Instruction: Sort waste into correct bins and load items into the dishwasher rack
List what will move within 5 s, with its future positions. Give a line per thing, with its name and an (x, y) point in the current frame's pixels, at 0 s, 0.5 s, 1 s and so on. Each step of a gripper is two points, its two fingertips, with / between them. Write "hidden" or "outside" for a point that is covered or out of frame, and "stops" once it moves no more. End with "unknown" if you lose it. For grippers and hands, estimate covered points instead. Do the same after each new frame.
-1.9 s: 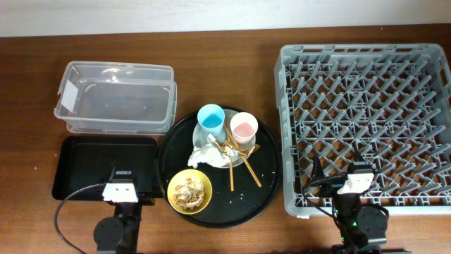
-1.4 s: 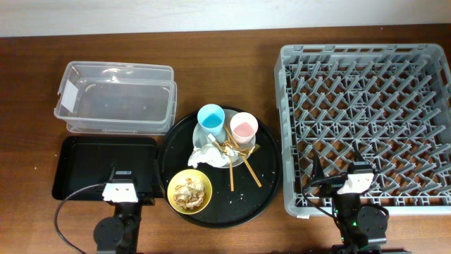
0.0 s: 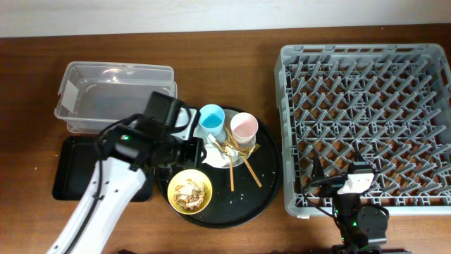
crumpled white napkin: (208, 156) (208, 156) (208, 156) hidden hidden (107, 117) hidden (107, 117) stops
gold foil wrapper: (235, 148) (235, 147) (236, 145) (235, 145) (235, 145) (235, 145) (235, 145) (235, 147) (236, 153) (237, 158) (240, 154)
robot's left gripper: (188, 152)/(204, 154) (199, 151)/(221, 153) (205, 155)/(210, 155) (155, 105)/(155, 105) (97, 104)/(97, 104) (83, 94)/(105, 82) (202, 150)/(218, 143) (211, 150)/(222, 139) (216, 151)/(226, 140) (220, 149)/(230, 139) (225, 143)/(226, 142)

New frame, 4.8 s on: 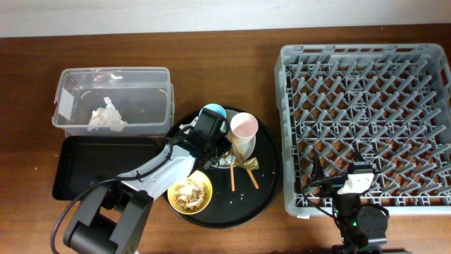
gold foil wrapper: (237, 159) (198, 132) (136, 106) (140, 113) stops
robot's left gripper: (221, 150)/(227, 143) (213, 119)/(213, 119) (111, 105)/(119, 92) (163, 128)/(179, 121) (211, 193)/(225, 193) (194, 213)/(200, 213) (197, 173)/(207, 170) (200, 179)/(210, 173) (204, 182)/(208, 180) (208, 183)/(208, 182) (208, 186)/(211, 186)

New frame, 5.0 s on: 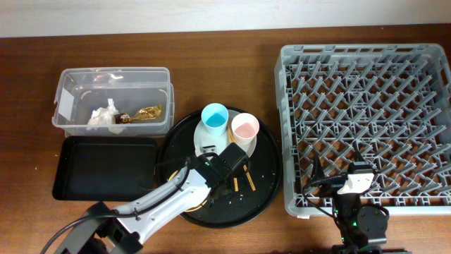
yellow bowl: (188, 189) (170, 172) (112, 152) (99, 156) (100, 151) (107, 148) (148, 158) (194, 179) (203, 186) stops
food scraps: hidden hidden (110, 158) (96, 168) (103, 168) (108, 168) stops
robot's left gripper: (208, 186)/(211, 186) (204, 170)/(204, 170) (117, 136)/(117, 136) (103, 149)/(103, 149) (103, 141)/(103, 141) (87, 146)/(87, 146) (146, 149)/(146, 149) (216, 180)/(216, 180) (194, 131)/(220, 132) (146, 122)/(179, 113) (199, 122)/(212, 120)
robot's right gripper: (316, 154)/(353, 152) (316, 154)/(353, 152) (316, 154)/(353, 152) (316, 154)/(353, 152) (316, 154)/(353, 152) (316, 154)/(353, 152) (316, 154)/(353, 152) (316, 154)/(353, 152) (316, 154)/(353, 152) (296, 133)/(328, 125) (287, 138)/(316, 132)

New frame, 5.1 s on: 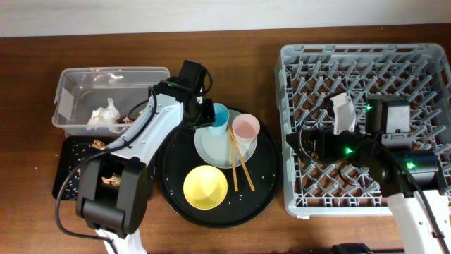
blue cup: (216, 119) (202, 97) (250, 126) (265, 135) (271, 136) (267, 130) (263, 123) (256, 139) (247, 168) (248, 175) (256, 149)
wooden chopstick: (233, 158) (228, 155) stops
wooden chopstick: (241, 159) (230, 156) stops
robot's left gripper: (201, 123)/(211, 120) (186, 104)/(186, 104) (243, 118)/(243, 118) (257, 126)/(257, 126) (264, 129)/(264, 129) (262, 126)/(263, 127) (256, 129)/(256, 129) (257, 126)/(257, 126) (220, 174)/(234, 177) (231, 177)/(231, 177) (230, 115)/(230, 115)
robot's right gripper: (288, 138)/(317, 133) (282, 137)/(306, 123) (277, 156)/(280, 124) (277, 158)/(280, 128) (270, 159)/(271, 133) (269, 152)/(272, 134) (269, 144)/(273, 126) (266, 141)/(272, 123) (286, 140)/(314, 130) (289, 139)/(318, 130) (277, 144)/(284, 117)

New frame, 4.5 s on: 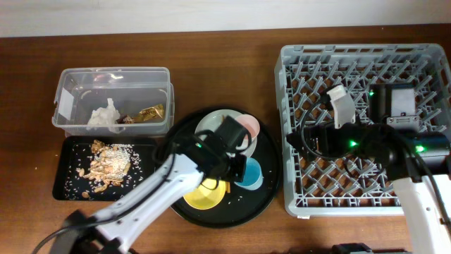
blue cup: (249, 174) (256, 147) (263, 132) (268, 132) (300, 98) stops
pink cup: (245, 129) (245, 129) (245, 129) (245, 129) (245, 129) (245, 129) (245, 129) (245, 129) (237, 121) (217, 99) (246, 113)
robot's left gripper: (234, 173)/(234, 173) (233, 116)/(233, 116) (249, 122)/(249, 122) (256, 128)/(256, 129) (190, 109)/(211, 106) (178, 110)/(205, 105) (178, 110)/(205, 105) (189, 111)/(217, 104) (225, 128)/(236, 127) (208, 90)/(208, 90) (235, 106)/(235, 106)
robot's right gripper: (288, 138)/(317, 127) (278, 146)/(283, 118) (271, 155)/(272, 125) (270, 147)/(272, 125) (297, 109)/(316, 103) (298, 94)/(317, 93) (295, 98)/(322, 96) (291, 91)/(326, 89) (291, 91)/(326, 89) (291, 91)/(326, 89) (282, 127)/(286, 95)

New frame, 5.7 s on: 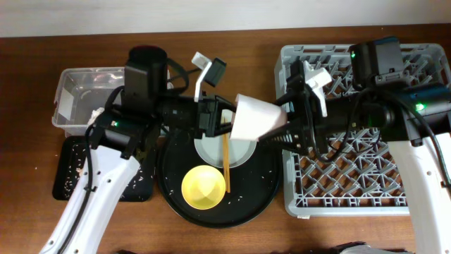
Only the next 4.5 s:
pink cup: (258, 119) (257, 119) (311, 135) (309, 146) hidden hidden (306, 148) stops
wooden chopstick: (228, 155) (228, 155) (228, 155) (228, 155) (228, 155) (228, 155) (228, 155) (231, 155) (235, 155) (301, 123)
robot's left gripper: (252, 119)/(253, 120) (226, 110)/(236, 111) (180, 114)/(212, 109) (180, 114)/(212, 109) (152, 103)/(183, 93) (93, 119)/(122, 97) stops
robot's right gripper: (261, 138)/(261, 117) (261, 132)/(264, 113) (312, 138)/(331, 136) (306, 148)/(328, 146) (269, 139)/(294, 134) (230, 142)/(238, 140) (227, 149)/(235, 147) (229, 151)/(236, 149) (233, 151)/(238, 150) (294, 118)/(295, 118)

